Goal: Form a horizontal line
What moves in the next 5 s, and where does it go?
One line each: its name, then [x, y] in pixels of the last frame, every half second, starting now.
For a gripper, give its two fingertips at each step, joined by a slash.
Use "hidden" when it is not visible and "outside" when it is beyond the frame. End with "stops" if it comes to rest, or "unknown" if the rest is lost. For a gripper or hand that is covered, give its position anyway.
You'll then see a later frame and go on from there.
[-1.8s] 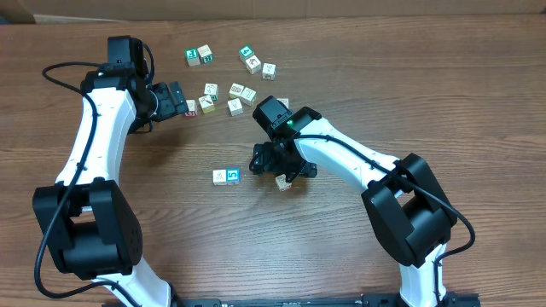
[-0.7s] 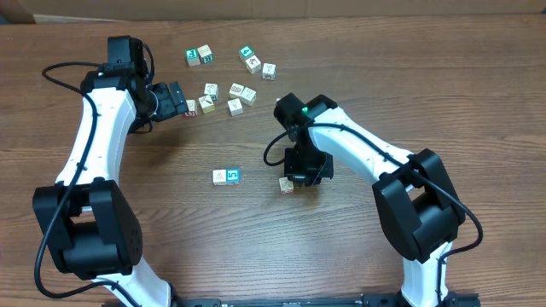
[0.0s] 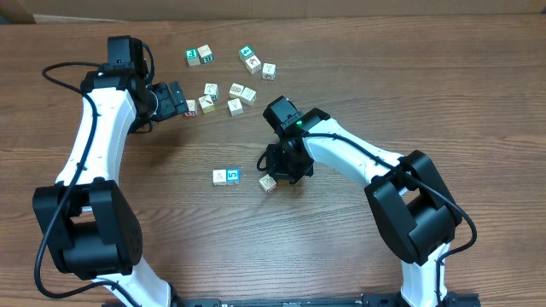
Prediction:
robot's right gripper: [277, 176]/[280, 176] [290, 190]/[293, 190] [278, 198]/[278, 198] [274, 191]/[274, 191] [278, 192]/[278, 192] [274, 187]/[274, 187] [274, 189]/[277, 189] [277, 191]/[279, 191] stops

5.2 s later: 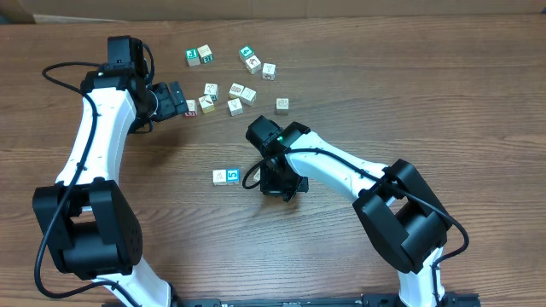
robot's right gripper: [279, 193]/[281, 193] [280, 193]/[282, 193] [278, 191]/[280, 191] [278, 191]/[280, 191] [277, 190]/[279, 189] [275, 184]/[277, 184] [269, 178]/[272, 178] [267, 176]/[270, 176] [273, 172]/[275, 172] [271, 172]/[271, 172] [265, 173]/[265, 173]

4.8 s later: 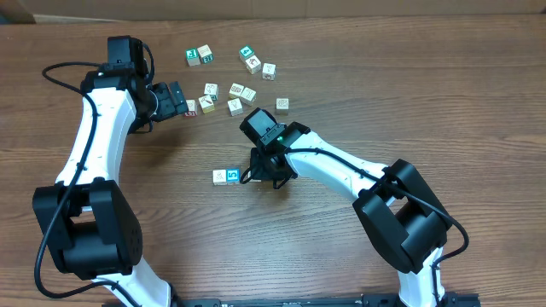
robot's right gripper: [267, 172]/[267, 172] [264, 173]/[264, 173] [262, 174]/[262, 174] [265, 172]/[265, 172] [263, 171]/[263, 171] [260, 172]/[260, 172] [259, 173]/[259, 173] [258, 175]/[258, 175] [265, 174]/[265, 174] [273, 171]/[273, 171] [277, 141]/[281, 140]

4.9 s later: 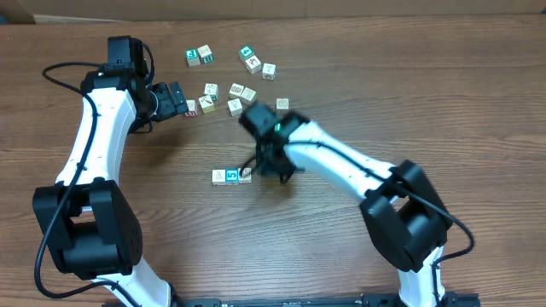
robot's right gripper: [277, 165]/[280, 165] [264, 19]/[296, 16] [236, 16]/outside [235, 57]/[262, 38] [247, 69]/[264, 56] [249, 72]/[263, 61] [250, 70]/[269, 57] [251, 73]/[271, 61] [249, 68]/[267, 56] [254, 64]/[262, 59] [257, 38]/[265, 33]

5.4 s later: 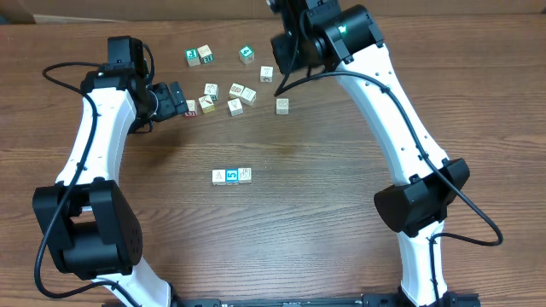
white wooden picture cube: hidden [291, 131] [287, 172] [284, 173] [282, 174] stops
robot's right gripper: [284, 59]/[293, 56] [288, 128]/[296, 127] [285, 168]/[293, 168] [277, 170]/[284, 169] [266, 171]/[296, 168] [298, 156]/[302, 156] [306, 168]/[306, 168] [308, 172]/[308, 172] [302, 158]/[302, 158] [301, 172]/[301, 172] [290, 175]/[290, 175]

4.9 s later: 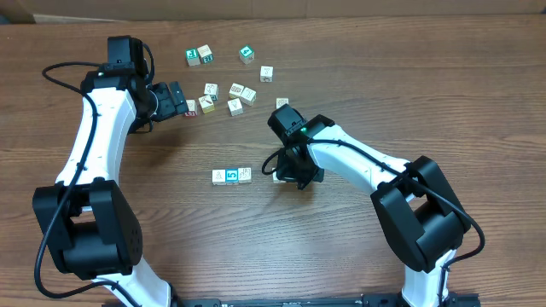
white wooden picture cube: [279, 176] [276, 176] [269, 176] [268, 176] [266, 176] [262, 176] stops
robot's right gripper: [294, 178]/[294, 178] [288, 175]/[288, 175] [280, 174]/[280, 174] [284, 179]/[284, 179] [275, 179]/[275, 179] [279, 172]/[279, 172] [273, 169]/[273, 169] [276, 174]/[276, 174] stops

